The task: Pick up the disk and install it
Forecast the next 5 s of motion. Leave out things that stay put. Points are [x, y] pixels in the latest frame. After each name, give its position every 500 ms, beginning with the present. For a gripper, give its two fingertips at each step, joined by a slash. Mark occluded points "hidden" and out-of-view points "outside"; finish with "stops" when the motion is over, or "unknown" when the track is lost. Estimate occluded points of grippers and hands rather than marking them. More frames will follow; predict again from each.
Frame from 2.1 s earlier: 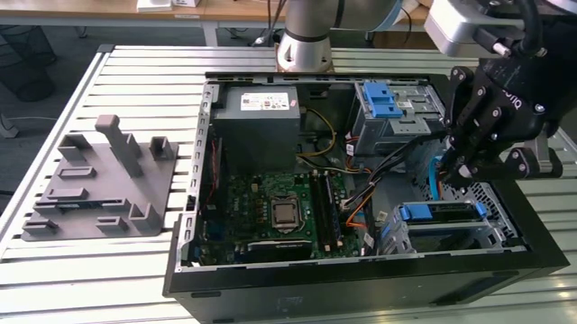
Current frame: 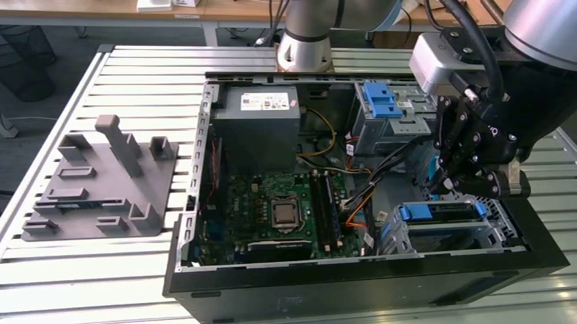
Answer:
gripper: [437, 189]/[437, 190] [437, 189]/[437, 190] [437, 189]/[437, 190] [440, 190]/[440, 190] [456, 190]/[456, 190] [464, 188]/[464, 188] [466, 181]/[467, 182] [461, 173]/[462, 173] [461, 172]/[461, 172] [460, 171]/[462, 174] [458, 167]/[463, 177]

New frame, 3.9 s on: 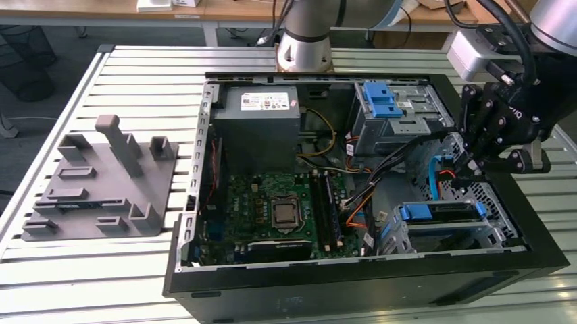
gripper: [461, 172]/[461, 172] [461, 172]/[461, 172] [459, 168]/[463, 177] [457, 165]/[465, 179] [457, 165]/[465, 179] [457, 166]/[464, 180] [456, 167]/[463, 181] [455, 169]/[462, 183] stops

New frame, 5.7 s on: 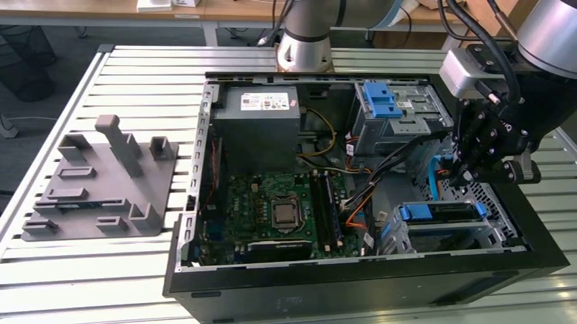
red-wired power cable with black connector: [446, 177] [446, 177] [447, 178] [447, 180] [448, 182] [449, 184] [449, 186] stops
gripper: [455, 178]/[457, 182] [455, 178]/[457, 182] [455, 178]/[457, 182] [458, 184]/[460, 188] [459, 188]/[461, 193] [459, 190]/[461, 194] [460, 195]/[462, 200] [459, 197]/[461, 201] stops

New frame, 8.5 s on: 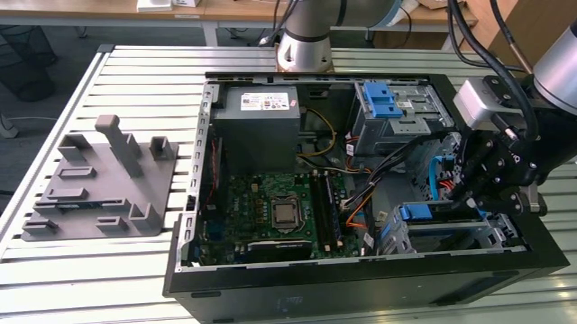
gripper: [456, 199]/[461, 209] [459, 196]/[463, 206] [461, 194]/[465, 203] [463, 198]/[463, 199] [463, 198]/[463, 199] [463, 198]/[463, 198] [463, 198]/[463, 198] [466, 195]/[466, 195] [470, 189]/[470, 190] [463, 189]/[463, 190] [464, 185]/[464, 185]

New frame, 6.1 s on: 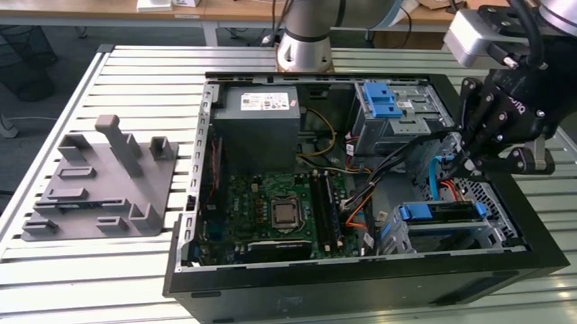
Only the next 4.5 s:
gripper: [456, 172]/[456, 173] [448, 158]/[448, 159] [447, 155]/[447, 156] [448, 153]/[448, 154] [448, 154]/[449, 154] [448, 154]/[449, 157] [447, 154]/[451, 163] [445, 158]/[450, 167] [445, 161]/[449, 169] [446, 164]/[448, 168]

